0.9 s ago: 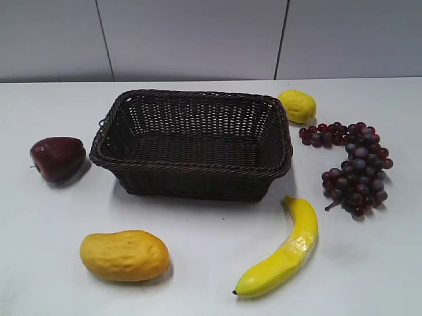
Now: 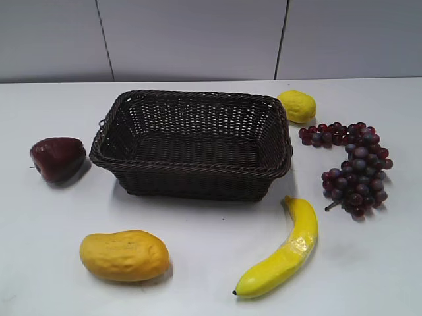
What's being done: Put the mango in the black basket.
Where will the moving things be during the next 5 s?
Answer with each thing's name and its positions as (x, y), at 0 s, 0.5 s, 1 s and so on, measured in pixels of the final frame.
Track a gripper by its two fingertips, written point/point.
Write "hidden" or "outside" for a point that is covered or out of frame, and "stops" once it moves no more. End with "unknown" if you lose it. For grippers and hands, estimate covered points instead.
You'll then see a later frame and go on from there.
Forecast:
orange-yellow mango: (125, 255) (125, 255) (125, 255) (125, 255) (126, 255) (126, 255) (125, 238) (108, 133) (154, 83) (190, 115) (205, 142)
robot's left gripper: outside outside outside (58, 176)/(55, 225) (116, 210)/(97, 255) (138, 232)/(121, 278) (140, 244)/(128, 285) (108, 152)/(93, 197) (159, 34)/(154, 74) (201, 117)/(197, 148) (188, 94)/(191, 130)

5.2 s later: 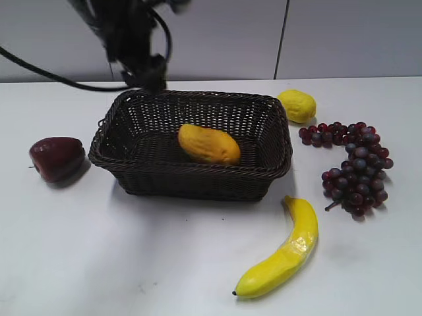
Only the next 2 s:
robot's left gripper: (142, 55)/(155, 89) outside outside outside outside

